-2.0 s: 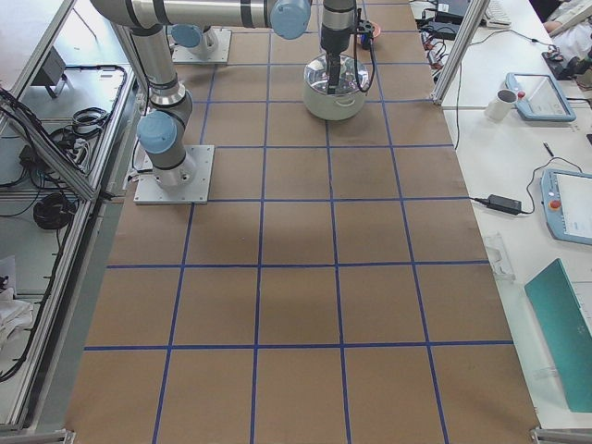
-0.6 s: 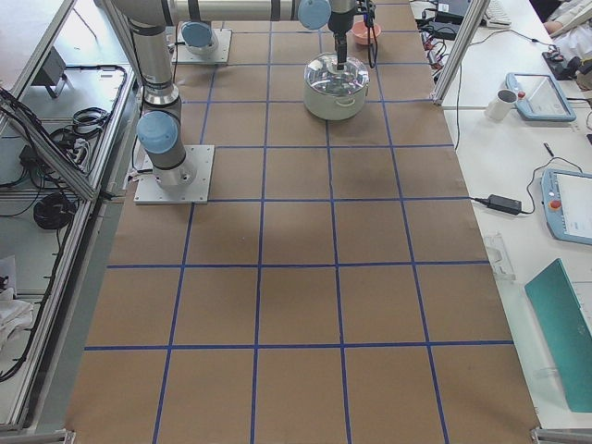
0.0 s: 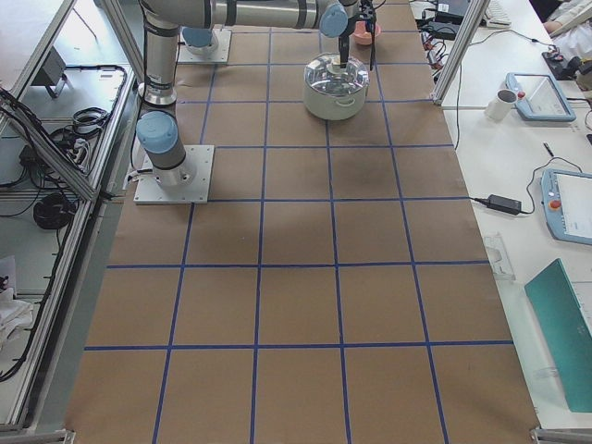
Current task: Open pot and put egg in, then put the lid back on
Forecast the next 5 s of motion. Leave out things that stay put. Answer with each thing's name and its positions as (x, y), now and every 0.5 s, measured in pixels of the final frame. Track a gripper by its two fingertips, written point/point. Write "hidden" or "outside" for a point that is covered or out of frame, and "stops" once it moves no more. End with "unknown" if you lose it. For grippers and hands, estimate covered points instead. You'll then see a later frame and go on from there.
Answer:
glass pot lid: (337, 74) (337, 74) (337, 74) (337, 74) (335, 70) (334, 76) (331, 87) (329, 97) (329, 98) (328, 97) (328, 81)
robot's left gripper: (369, 18)/(375, 29) (369, 25)/(374, 36) (367, 28)/(372, 39) (368, 33)/(370, 40) (367, 34)/(370, 40) (365, 22)/(367, 27) (359, 20)/(362, 25) (348, 47)/(350, 53) (342, 56)/(343, 64) (332, 17)/(334, 29) outside
robot's right gripper: (342, 51)/(343, 68) (341, 55)/(341, 72) (340, 57)/(340, 74) (340, 62)/(339, 71) (338, 55)/(338, 64) (338, 57)/(339, 67) (335, 71)/(336, 81) (333, 81)/(334, 92) (332, 83)/(333, 93) (332, 81)/(333, 92) (329, 66)/(331, 76)

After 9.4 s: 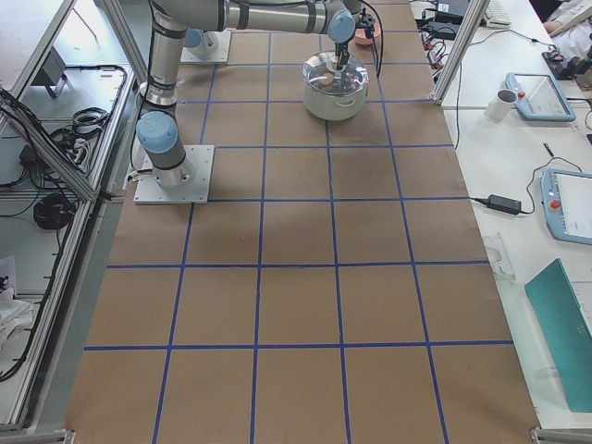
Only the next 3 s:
robot's right gripper: (338, 60)/(339, 69) (337, 60)/(339, 70) (337, 55)/(340, 69) (335, 46)/(338, 63) (337, 56)/(340, 74) (332, 60)/(334, 77) (329, 59)/(330, 77)

